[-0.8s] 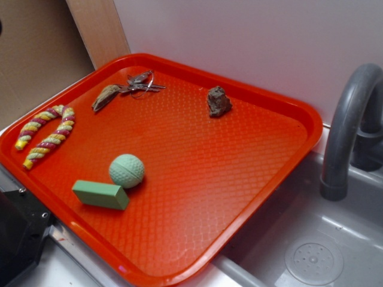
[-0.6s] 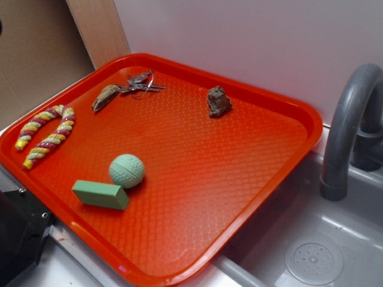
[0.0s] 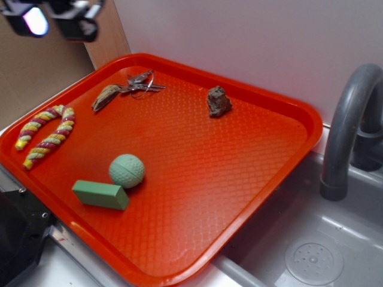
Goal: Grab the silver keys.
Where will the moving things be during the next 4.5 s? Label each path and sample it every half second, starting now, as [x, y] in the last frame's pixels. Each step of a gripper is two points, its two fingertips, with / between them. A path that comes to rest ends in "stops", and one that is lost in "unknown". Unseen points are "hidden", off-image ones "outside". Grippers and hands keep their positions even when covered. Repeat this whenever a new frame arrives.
silver keys on ring: [141, 84] [141, 84] [141, 84] [141, 84] [141, 84] [138, 85] [131, 86] [122, 90] [119, 72] [124, 41]
brown wood piece: [105, 97] [105, 97] [105, 97] [105, 97] [105, 97] [105, 97] [102, 98] [98, 99] [94, 102] [93, 103]
robot's right gripper: [38, 35]/[76, 40] [100, 55]/[138, 61] [118, 72]/[153, 78] [134, 79]/[168, 85] [137, 81]/[171, 87] [131, 89]/[157, 95] [129, 92]/[142, 95] [129, 92]/[138, 95] [117, 56]/[125, 58] [102, 10]/[108, 11]

